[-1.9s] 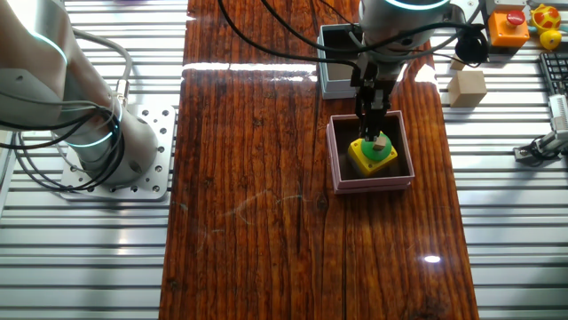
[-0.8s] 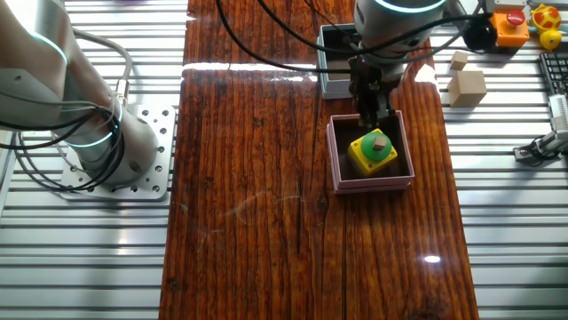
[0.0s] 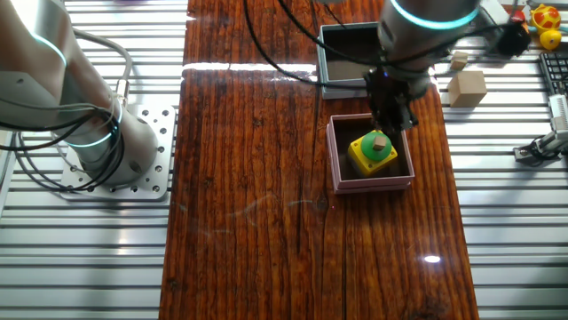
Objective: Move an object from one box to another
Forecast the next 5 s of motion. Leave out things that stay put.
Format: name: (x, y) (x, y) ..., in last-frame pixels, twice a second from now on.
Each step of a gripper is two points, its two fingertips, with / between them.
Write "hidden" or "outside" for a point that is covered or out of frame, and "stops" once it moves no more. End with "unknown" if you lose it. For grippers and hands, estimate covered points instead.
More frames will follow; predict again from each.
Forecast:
small wooden cube: (379, 143) (379, 143) (379, 143) (379, 143) (379, 143) (380, 135) (378, 95) (380, 85) stops
gripper: (378, 126)/(379, 126) (379, 131)/(387, 143) (374, 129)/(390, 153) (374, 132)/(388, 154) (377, 138)/(385, 150) (381, 131)/(386, 140) (379, 87)/(383, 96) (381, 81)/(385, 90) stops

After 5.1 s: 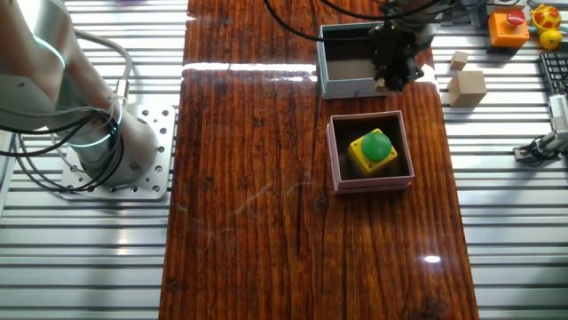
small wooden cube: (381, 85) (383, 84) (365, 56) (356, 55) (356, 65) (360, 72) hidden hidden hidden hidden hidden
gripper: (380, 82)/(386, 91) (382, 81)/(388, 89) (366, 55)/(371, 63) (355, 54)/(359, 62) (353, 62)/(358, 69) (353, 63)/(361, 75) (355, 61)/(371, 81) (363, 79)/(381, 101) (363, 94)/(381, 116) (362, 91)/(383, 117) (362, 88)/(383, 118)

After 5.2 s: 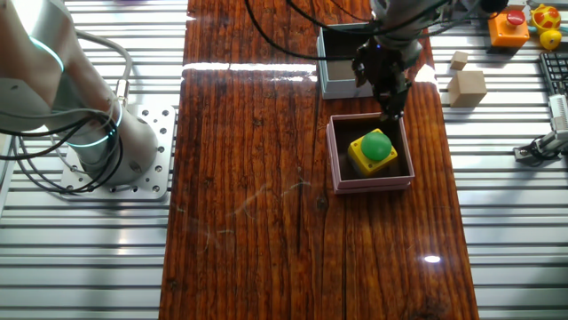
yellow switch box with green button: (373, 154) (373, 154) (373, 154) (373, 154) (373, 154) (373, 154) (373, 154) (374, 142) (373, 126) (368, 106) (363, 94)
gripper: (362, 88)/(384, 118) (370, 112)/(395, 142) (371, 128)/(395, 158) (371, 134)/(395, 164) (371, 135)/(394, 165) (371, 135)/(393, 163) (374, 138)/(390, 159) (377, 126)/(394, 149) (377, 107)/(393, 131) (372, 83)/(386, 107) (367, 70)/(379, 93)

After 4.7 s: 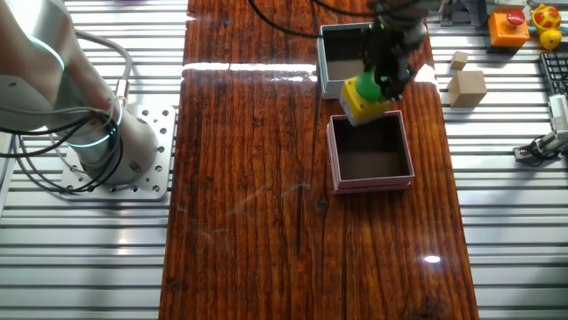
yellow switch box with green button: (365, 99) (362, 92) (363, 92) (361, 87) (354, 56) (357, 49) (357, 57) (356, 63) stops
gripper: (368, 74)/(381, 98) (366, 70)/(379, 93) (365, 71)/(381, 93) (364, 67)/(380, 90) (357, 31)/(369, 52) (361, 29)/(372, 50) (358, 39)/(369, 59) (357, 45)/(369, 64) (356, 42)/(374, 64) (361, 40)/(381, 63) (354, 51)/(360, 59)

